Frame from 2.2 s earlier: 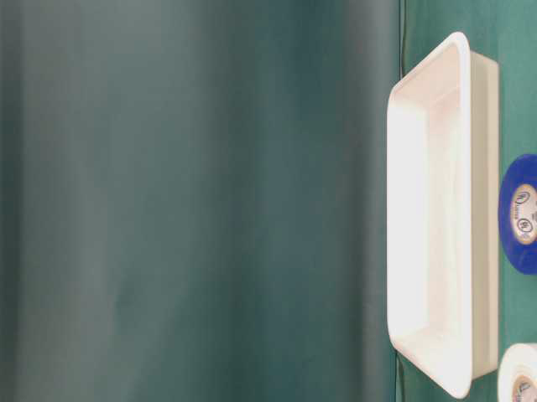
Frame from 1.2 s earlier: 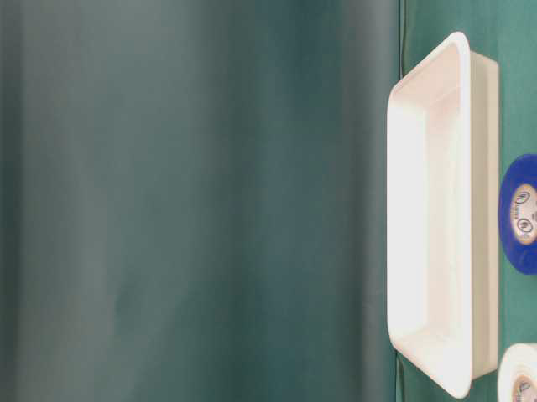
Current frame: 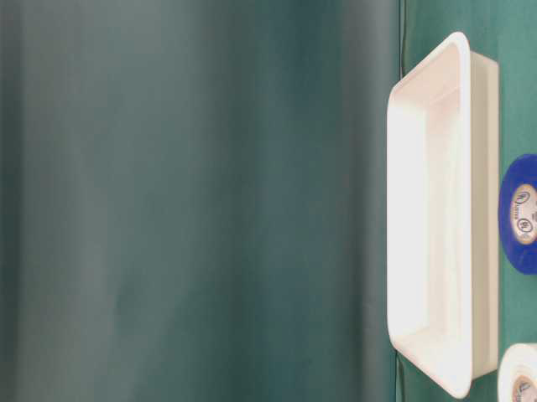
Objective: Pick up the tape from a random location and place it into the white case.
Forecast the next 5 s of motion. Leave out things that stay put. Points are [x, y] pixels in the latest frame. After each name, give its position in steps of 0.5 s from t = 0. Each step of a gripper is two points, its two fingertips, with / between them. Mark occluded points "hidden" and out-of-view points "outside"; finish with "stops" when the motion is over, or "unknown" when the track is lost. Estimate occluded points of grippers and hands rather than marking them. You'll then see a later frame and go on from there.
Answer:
black robot gripper: outside outside outside [124, 309]/[93, 367] [140, 273]/[113, 325] [215, 276]/[198, 325] [256, 303]/[246, 362] [261, 309]/[253, 370] [289, 308]/[292, 371] [450, 333]/[492, 385] [520, 346]/[535, 397]

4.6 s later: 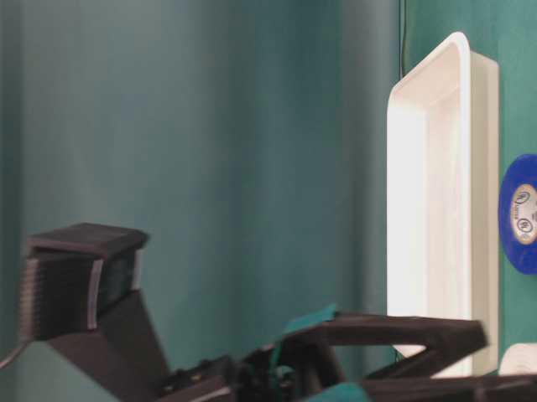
red tape roll: hidden hidden hidden hidden hidden hidden hidden [443, 337] [345, 335] [217, 334] [140, 332]
black robot gripper: [486, 339]/[535, 388] [528, 348]/[535, 400] [535, 348]/[535, 400] [535, 343]/[535, 397] [535, 339]/[535, 379] [535, 345]/[535, 369] [535, 361]/[535, 382] [480, 343]/[495, 363] [358, 337]/[374, 357] [222, 339]/[234, 358] [140, 339]/[149, 358]

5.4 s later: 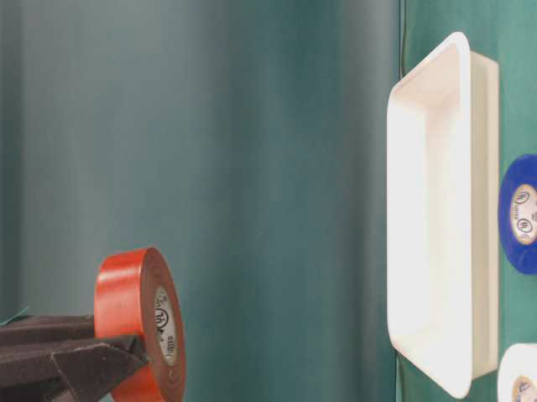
red tape roll: [140, 332] [168, 320] [193, 312] [205, 291] [220, 253] [223, 225] [226, 208] [252, 212] [324, 224] [395, 233] [434, 231]
black robot gripper: [140, 339]/[149, 358] [171, 321]/[178, 333] [200, 306]/[205, 310] [213, 282]/[217, 283] [227, 243]/[231, 242] [232, 215]/[236, 214] [235, 199]/[239, 197] [261, 203]/[266, 200] [335, 214]/[343, 212] [408, 222]/[419, 221] [447, 219]/[458, 218]

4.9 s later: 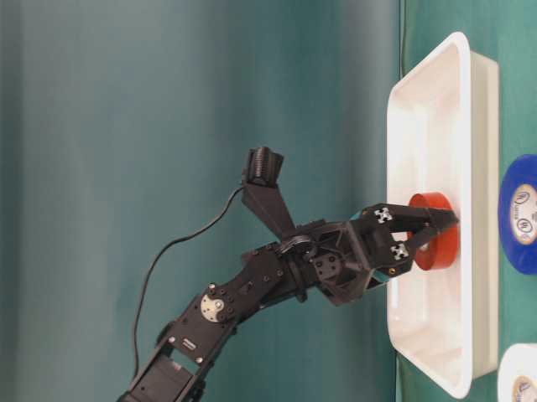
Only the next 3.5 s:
black robot gripper: [446, 219]/[458, 219] [448, 218]/[460, 217] [443, 220]/[465, 216] [426, 215]/[453, 209] [379, 218]/[401, 210] [316, 229]/[332, 217] [278, 235]/[290, 221] [277, 235]/[289, 221]

